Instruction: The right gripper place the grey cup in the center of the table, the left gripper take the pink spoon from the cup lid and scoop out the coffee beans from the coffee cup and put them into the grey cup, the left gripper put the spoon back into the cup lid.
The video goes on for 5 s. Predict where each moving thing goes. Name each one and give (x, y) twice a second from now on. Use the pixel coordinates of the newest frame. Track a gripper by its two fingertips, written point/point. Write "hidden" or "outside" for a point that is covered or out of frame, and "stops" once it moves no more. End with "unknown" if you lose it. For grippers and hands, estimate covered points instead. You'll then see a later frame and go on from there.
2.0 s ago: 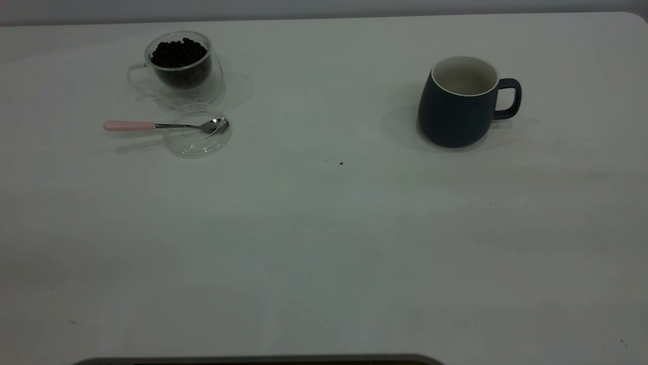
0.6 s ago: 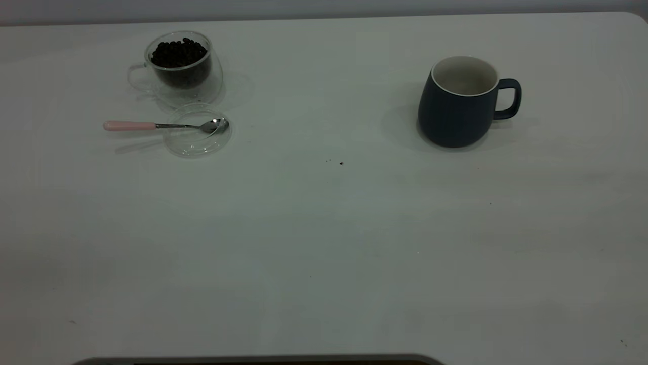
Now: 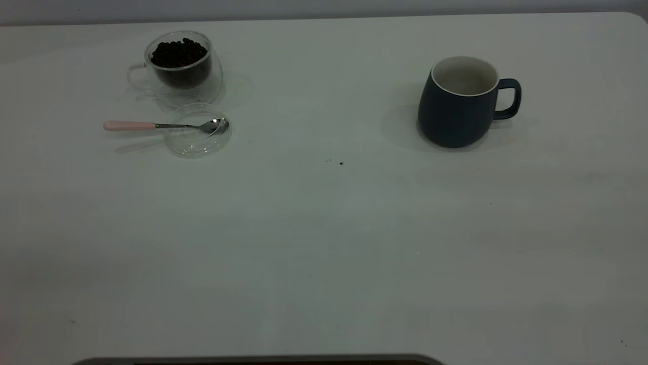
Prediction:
dark grey cup: (465, 101) (465, 101) (465, 101) (465, 101) (465, 101) (465, 101) (456, 100) (391, 94) (368, 97) (347, 99) (346, 99)
robot's right gripper: outside outside outside (618, 50)/(637, 13) (557, 117)/(555, 80) (533, 107)/(534, 74) (496, 120)/(498, 88) (423, 107)/(425, 75) (382, 112)/(383, 82) (409, 56)/(420, 29) (503, 32)/(537, 34)

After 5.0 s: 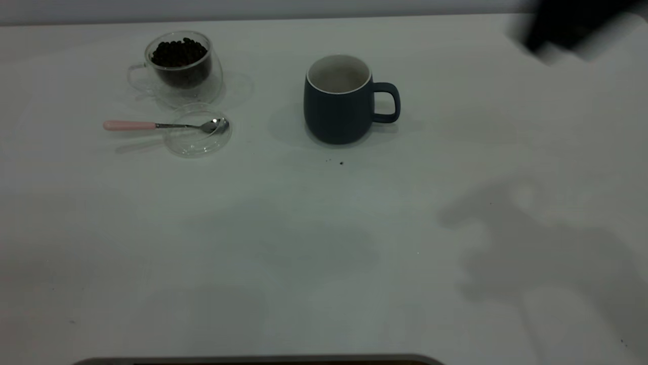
robot's left gripper: outside outside outside outside outside outside outside outside outside outside (30, 124)/(55, 102)
robot's right gripper: (536, 48)/(572, 48) outside outside outside stops

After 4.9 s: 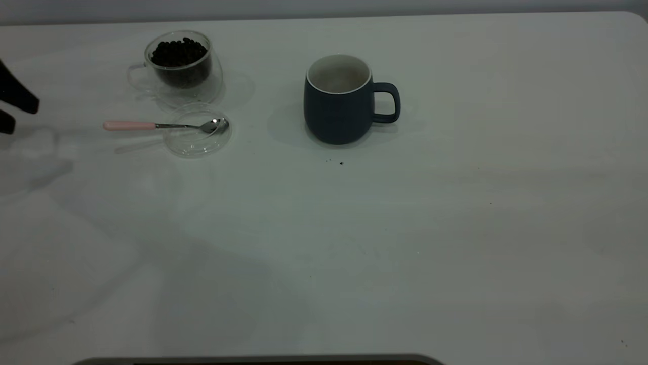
pink-handled spoon: (166, 126) (166, 126) (166, 126) (166, 126) (166, 126) (166, 126) (166, 126) (168, 129) (151, 124) (135, 84) (130, 10)
robot's left gripper: (21, 122)/(45, 102) (67, 133)/(86, 109) (111, 126)/(127, 104) (129, 126)/(145, 105) (131, 131)/(148, 110) (133, 134)/(148, 114) (133, 138)/(148, 119) (140, 133)/(144, 126) (117, 125)/(121, 120) (101, 79)/(105, 74) (93, 1)/outside

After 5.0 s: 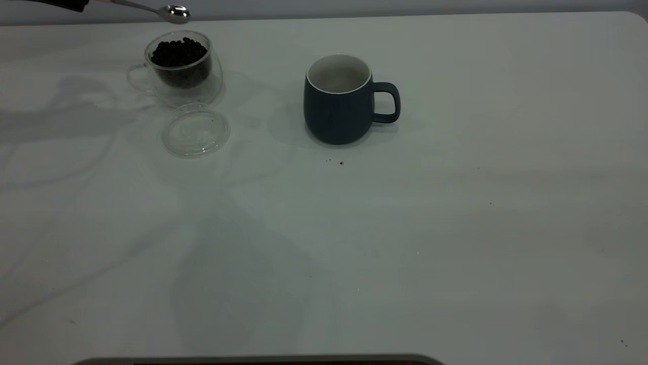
pink-handled spoon: (130, 4) (125, 17) (144, 58) (147, 59) (138, 54) (144, 61) (143, 50) (124, 46) (127, 40) (159, 38) (199, 37)
robot's left gripper: (92, 0)/outside (96, 16)/(100, 12) (118, 59)/(122, 54) (123, 60)/(127, 55) (116, 56)/(119, 51) (122, 63)/(125, 57) (121, 54)/(123, 48) (102, 50)/(103, 43) (103, 45)/(104, 38) (122, 38)/(123, 30) (174, 40)/(176, 32)

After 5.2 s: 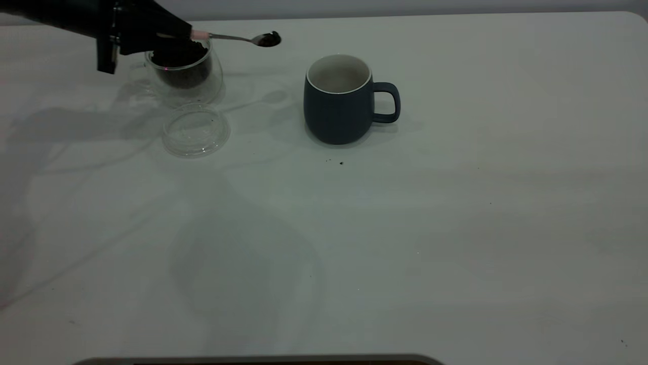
pink-handled spoon: (219, 36) (250, 34) (276, 38) (281, 44) (286, 50) (288, 46) (257, 12) (180, 11) (130, 46) (147, 84) (159, 106)
robot's left gripper: (195, 42)/(197, 34) (230, 40)/(232, 32) (250, 43)/(252, 36) (245, 58)/(247, 53) (247, 58)/(248, 55) (253, 46)/(255, 44) (238, 17)/(240, 15) outside (96, 28)/(99, 23) (111, 87)/(114, 81) (135, 115)/(137, 110)

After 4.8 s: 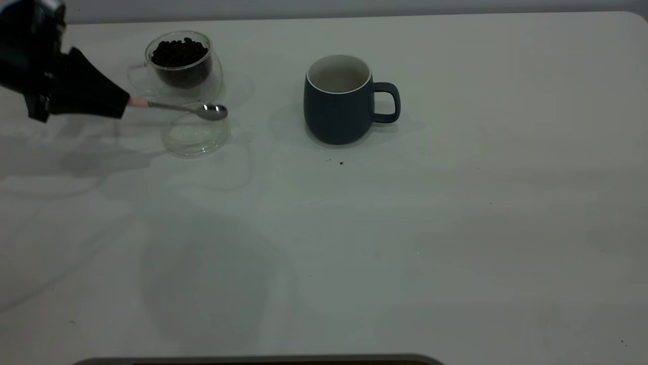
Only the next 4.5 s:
pink-handled spoon: (161, 106) (154, 107) (160, 114) (166, 122) (168, 125) stops
robot's left gripper: (130, 109)/(132, 104) (122, 111)/(124, 105) (134, 124)/(136, 119) (141, 128)/(144, 124) (138, 133)/(144, 121) (105, 135)/(116, 111) outside outside outside outside

